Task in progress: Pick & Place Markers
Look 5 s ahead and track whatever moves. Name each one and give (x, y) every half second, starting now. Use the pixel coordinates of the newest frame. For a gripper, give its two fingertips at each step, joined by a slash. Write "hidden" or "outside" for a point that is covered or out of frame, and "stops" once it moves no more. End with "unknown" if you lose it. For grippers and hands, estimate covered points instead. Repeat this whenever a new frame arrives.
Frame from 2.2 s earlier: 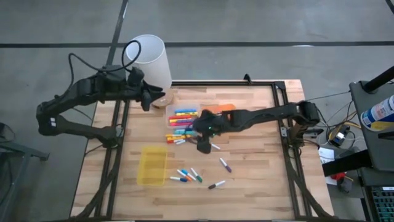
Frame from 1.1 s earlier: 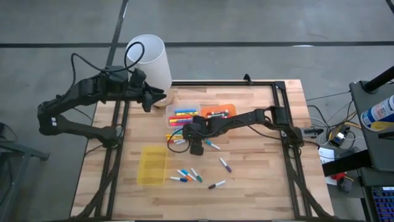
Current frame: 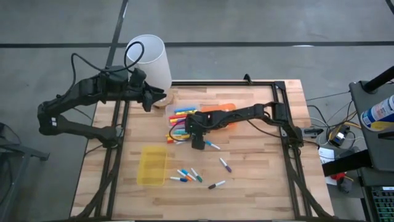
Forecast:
yellow highlighter: (179, 138) (179, 138) (179, 138) (179, 138) (179, 138) (179, 138) (178, 138) (178, 143) stops
red-capped marker: (175, 141) (175, 141) (175, 141) (175, 141) (175, 141) (175, 141) (175, 142) (175, 146) (175, 147) stops
purple-capped marker: (183, 141) (183, 141) (183, 141) (183, 141) (183, 141) (183, 141) hidden (185, 150) (185, 150) (185, 151) (184, 154)
robot's right gripper: (192, 138)/(193, 131) (192, 144)/(193, 138) (192, 145)/(192, 138) (191, 138)/(193, 133) (191, 133)/(191, 133) (183, 130)/(183, 130) (182, 127)/(182, 127) (184, 136)/(184, 135) (182, 132)/(182, 132) (184, 126)/(184, 126) (185, 133)/(185, 133)

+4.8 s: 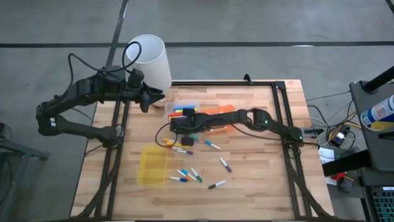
teal highlighter: (188, 134) (186, 139) (184, 145) hidden hidden hidden (180, 153) (180, 151) (183, 136) (195, 102) (201, 80)
yellow highlighter: (178, 145) (176, 147) (175, 149) (174, 153) (174, 152) (174, 153) (174, 154) (174, 153) (177, 150) stops
red-capped marker: (175, 148) (174, 151) (173, 155) (173, 157) (173, 156) (173, 156) (173, 157) (172, 157) stops
purple-capped marker: (185, 152) (184, 158) (183, 164) hidden (182, 166) stops
robot's left gripper: (162, 91)/(164, 95) (162, 91)/(164, 95) (162, 92)/(164, 95) (163, 92)/(165, 96) (167, 92)/(169, 96) (167, 94)/(169, 97) (168, 96)/(170, 100) (167, 97)/(169, 101) (168, 97)/(170, 101) (171, 82)/(170, 87) (192, 83)/(190, 88)
robot's right gripper: (184, 127)/(184, 127) (185, 145)/(185, 145) (182, 145)/(182, 144) (183, 165)/(187, 159) (182, 161)/(187, 156) (183, 163)/(188, 159) (188, 160)/(190, 158) (187, 159)/(188, 158) (191, 147)/(192, 145) (203, 115)/(204, 112) (206, 92)/(208, 89)

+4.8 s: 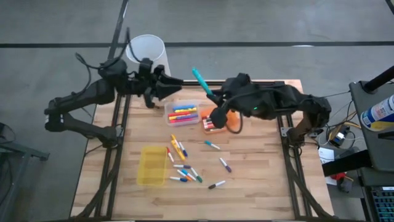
teal highlighter: (203, 81) (199, 78) (196, 77) (192, 85) hidden hidden hidden hidden (178, 112) stops
robot's left gripper: (182, 82)/(181, 87) (198, 80)/(197, 85) (201, 79)/(200, 81) (196, 85)/(197, 87) (184, 94)/(185, 97) (182, 109)/(183, 111) (178, 112)/(179, 114) (178, 112)/(180, 116) (182, 106)/(185, 110) (187, 102)/(191, 106) (177, 103)/(180, 108)
robot's right gripper: (208, 96)/(209, 93) (204, 89)/(205, 87) (200, 91)/(202, 88) (207, 96)/(211, 89) (209, 95)/(212, 88) (209, 95)/(212, 89) (209, 100)/(212, 94) (211, 101)/(213, 95) (211, 102)/(213, 96) (212, 109)/(215, 103) (219, 123)/(222, 119)

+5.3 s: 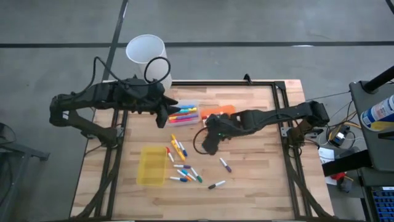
yellow highlighter: (178, 150) (178, 150) (178, 150) (178, 150) (178, 150) (178, 150) hidden hidden hidden (180, 108) (181, 108)
robot's left gripper: (178, 102)/(180, 108) (177, 103)/(179, 109) (176, 123)/(176, 130) (179, 136)/(178, 142) (184, 144)/(181, 150) (183, 154)/(180, 160) (183, 153)/(181, 157) (187, 149)/(186, 151) (187, 119)/(187, 121) (183, 108)/(183, 110) (184, 104)/(185, 109)
robot's right gripper: (206, 138)/(209, 134) (185, 134)/(187, 131) (204, 140)/(206, 137) (222, 146)/(224, 142) (230, 137)/(231, 134) (230, 133)/(232, 130) (230, 132)/(232, 130) (230, 130)/(231, 128) (230, 128)/(231, 126) stops

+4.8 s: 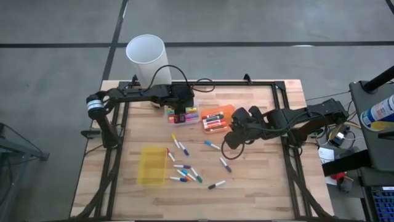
robot's left gripper: (184, 105)/(184, 109) (186, 119)/(186, 124) (189, 143)/(187, 148) (183, 145)/(181, 150) (184, 148)/(182, 152) (186, 148)/(186, 148) (188, 148)/(188, 148) (188, 148)/(186, 151) (187, 149)/(186, 152) (189, 147)/(188, 148) (175, 146)/(175, 147)

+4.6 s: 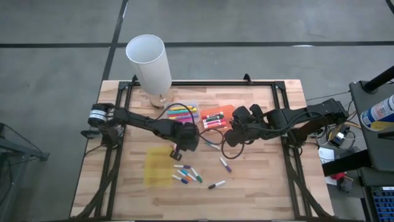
navy-capped marker: hidden hidden hidden (159, 162) (156, 160) (148, 160) stops
yellow plastic box: (158, 167) (158, 167) (158, 167) (158, 167) (157, 166) (152, 166) (149, 166) stops
robot's left gripper: (190, 145)/(190, 146) (170, 148)/(170, 150) (162, 158)/(163, 161) (159, 158)/(159, 161) (150, 157)/(150, 161) (140, 158)/(139, 162) (138, 155)/(137, 159) (167, 146)/(166, 150) (176, 150)/(174, 153) (177, 155)/(174, 158) (176, 157)/(175, 158)

